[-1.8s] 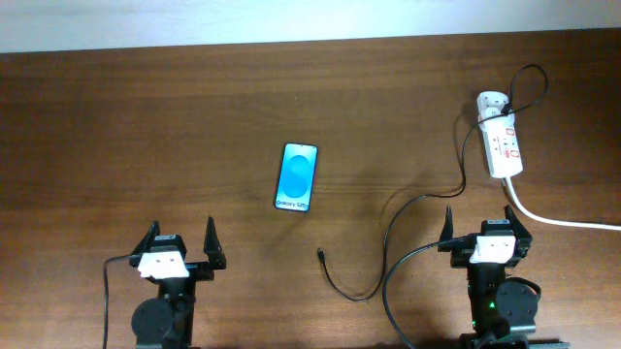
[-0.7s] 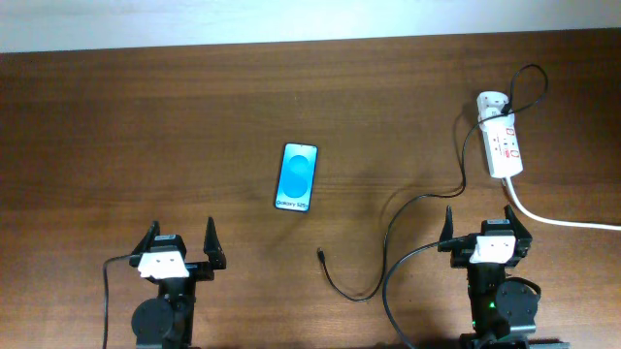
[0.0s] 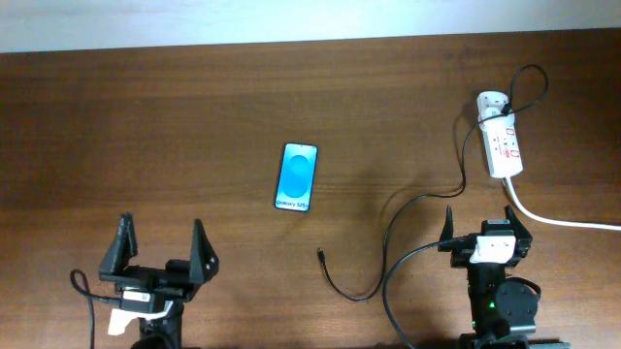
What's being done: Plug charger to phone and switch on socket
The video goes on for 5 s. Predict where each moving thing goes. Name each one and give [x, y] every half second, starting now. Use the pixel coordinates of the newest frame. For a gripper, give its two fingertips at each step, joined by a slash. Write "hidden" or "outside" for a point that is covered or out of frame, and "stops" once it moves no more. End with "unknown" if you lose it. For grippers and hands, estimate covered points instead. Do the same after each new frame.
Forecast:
robot's left gripper: [131, 211]/[197, 217] [208, 111]/[257, 143] [237, 117]/[286, 134] [253, 125]/[299, 129] [265, 152]/[312, 152] [264, 156]/[309, 157] [268, 160]/[313, 161] [268, 163]/[312, 164] [271, 166]/[314, 166] stops

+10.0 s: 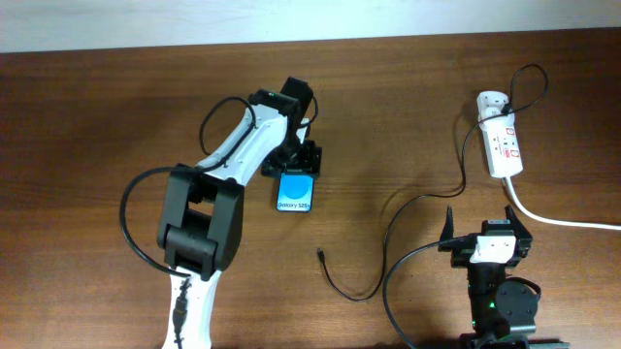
blue-screen Galaxy phone: [296, 176] [285, 144] [276, 117] [274, 115] [274, 115] [274, 115] [274, 115] [274, 115] hidden hidden hidden
robot's left gripper: [283, 177]/[315, 177] [313, 160]/[331, 142] [276, 126]/[273, 93] stops
robot's right gripper: [451, 208]/[505, 207] [451, 208]/[505, 207] [451, 208]/[505, 207] [451, 208]/[505, 207] [451, 208]/[505, 207] [451, 208]/[505, 207] [451, 208]/[505, 207] [402, 229]/[446, 199] [398, 202]/[436, 178] [291, 140]/[342, 127] [256, 131]/[293, 124]

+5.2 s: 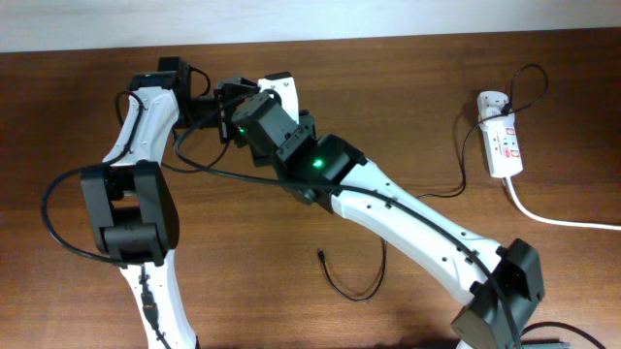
blue-screen Galaxy phone: hidden hidden hidden hidden hidden [291, 109] [290, 110] [288, 110] [286, 110] hidden [278, 120]
robot's left gripper: [276, 126]/[273, 89] [276, 126]/[273, 89] [276, 126]/[273, 89] [276, 127]/[273, 87] [276, 130]/[272, 83] [276, 131]/[272, 83] [284, 129]/[281, 88] [283, 120]/[282, 96] [283, 116]/[282, 101] [283, 110]/[282, 107] [281, 119]/[281, 117]
robot's right gripper: [259, 126]/[288, 119] [262, 121]/[286, 116] [266, 121]/[278, 119] [268, 120]/[276, 119] [283, 113]/[283, 113] [294, 101]/[295, 102] [293, 118]/[293, 119] [290, 116]/[290, 117] [288, 116]/[288, 117] [286, 110]/[287, 116] [299, 81]/[331, 122]

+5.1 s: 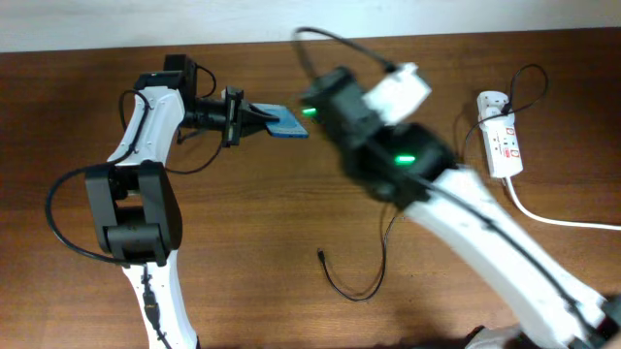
blue-screen Galaxy phone: [278, 120] [249, 105] [225, 93] [225, 93] [225, 93] [225, 93] [229, 88] [239, 75] [249, 62] [253, 57] [278, 64]
black charger cable: [431, 195] [431, 195] [431, 195] [431, 195] [431, 195] [431, 195] [427, 191] [419, 183] [411, 174] [401, 158] [399, 153]
robot's left gripper: [278, 121]/[278, 119] [267, 100]/[268, 100] [225, 99]/[226, 99] [224, 100]/[225, 99] [224, 100]/[225, 99] [224, 100]/[225, 99] [224, 100]/[225, 99] [224, 100]/[225, 99] [247, 74]/[248, 74] [253, 66]/[253, 66] [276, 72]/[276, 72]
robot's right gripper: [343, 80]/[385, 119] [410, 171]/[466, 187] [318, 240]/[363, 230] [318, 256]/[338, 252] [318, 259]/[334, 258] [320, 263]/[329, 263] [322, 264]/[327, 264] [321, 265]/[325, 265] [309, 218]/[309, 218] [294, 154]/[294, 154] [290, 145]/[291, 145]

